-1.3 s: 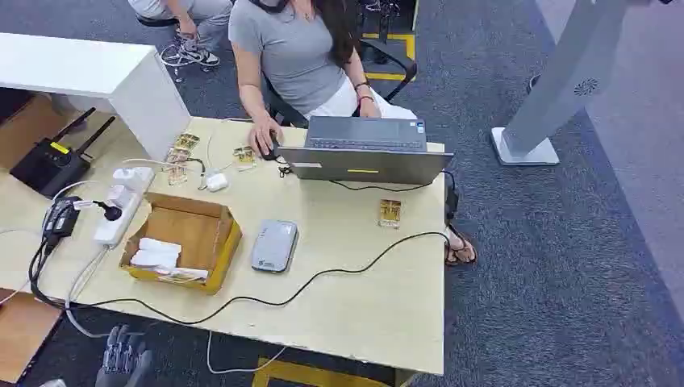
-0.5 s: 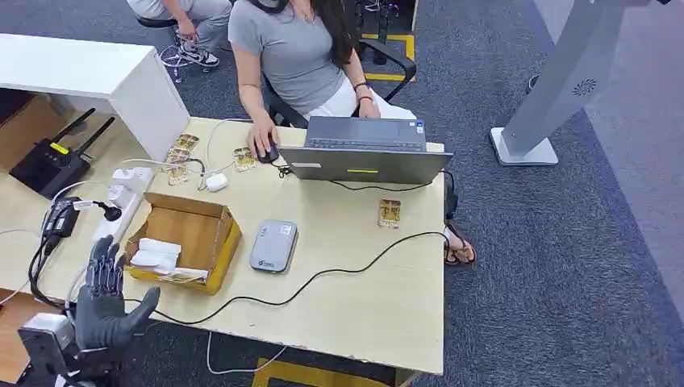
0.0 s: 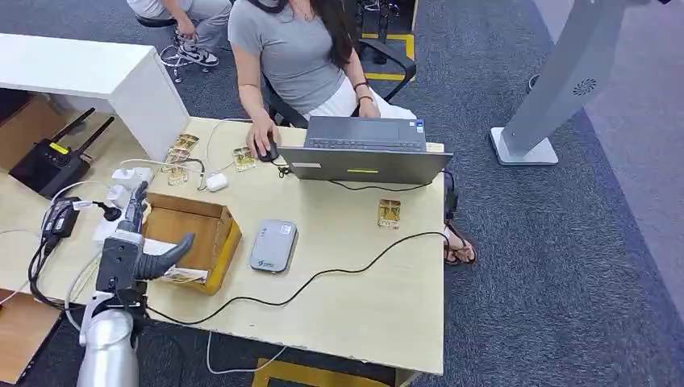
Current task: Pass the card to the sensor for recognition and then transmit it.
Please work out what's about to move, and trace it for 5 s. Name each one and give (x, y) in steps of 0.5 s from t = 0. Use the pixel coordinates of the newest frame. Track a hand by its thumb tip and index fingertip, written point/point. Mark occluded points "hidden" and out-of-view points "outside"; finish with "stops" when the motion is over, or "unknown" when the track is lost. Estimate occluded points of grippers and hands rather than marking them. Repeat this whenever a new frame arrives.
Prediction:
gold patterned card: (245, 158) (222, 140) (200, 121) (161, 105) (132, 114) (137, 123) (201, 137) (269, 160) (274, 185) (276, 211) (245, 168)
grey robot hand: (191, 236)/(144, 184) (174, 198)/(131, 140) (157, 160)/(118, 97) (143, 130)/(108, 64) (134, 123)/(123, 99) (134, 126)/(128, 111) (198, 140)/(194, 125) (264, 163)/(264, 146) (270, 188)/(272, 172) (272, 213)/(275, 199) (240, 169)/(242, 156)
human hand on the left: (279, 144)/(268, 152) (246, 127)/(235, 133) (213, 109)/(203, 115) (170, 96)/(159, 98) (143, 111)/(137, 107) (214, 123)/(207, 132) (253, 132)/(244, 143) (274, 139)/(263, 148) stops

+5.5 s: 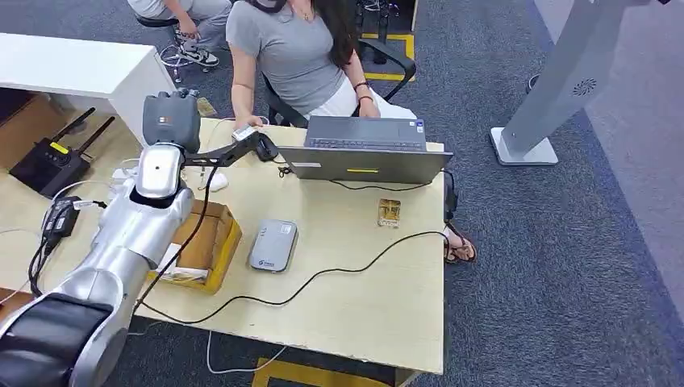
gold patterned card: (202, 107) (198, 96) (231, 139) (237, 145) stops
gold patterned card: (180, 278) (180, 278) (180, 278) hidden hidden hidden (180, 278) (180, 278) (180, 278) (181, 278) (181, 259)
grey robot hand: (196, 109)/(192, 93) (193, 101)/(190, 84) (210, 132)/(201, 64) (226, 225)/(212, 163) (224, 296)/(214, 234) (206, 310)/(196, 248) (188, 299)/(174, 237) (185, 297)/(171, 236) (178, 294)/(171, 248) (175, 287)/(171, 259) (171, 263)/(169, 248)
human hand on the left: (261, 128)/(250, 141) (204, 103)/(198, 110) (242, 133)/(233, 143) (251, 130)/(244, 147) (255, 128)/(249, 149) stops

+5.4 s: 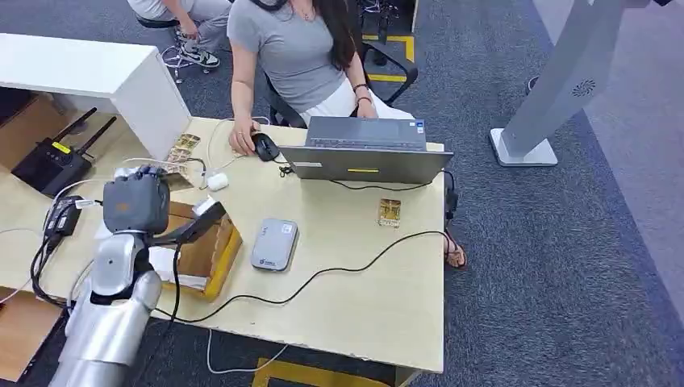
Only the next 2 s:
gold patterned card: (175, 182) (170, 102) (200, 125) (223, 156) (224, 159)
grey robot hand: (165, 185)/(161, 171) (161, 106)/(155, 88) (171, 100)/(170, 77) (138, 186)/(128, 148) (82, 288)/(56, 237)
human hand on the left: (259, 128)/(254, 151) (201, 101)/(193, 115) (211, 117)/(201, 129) (237, 139)/(224, 156) (243, 138)/(228, 159)

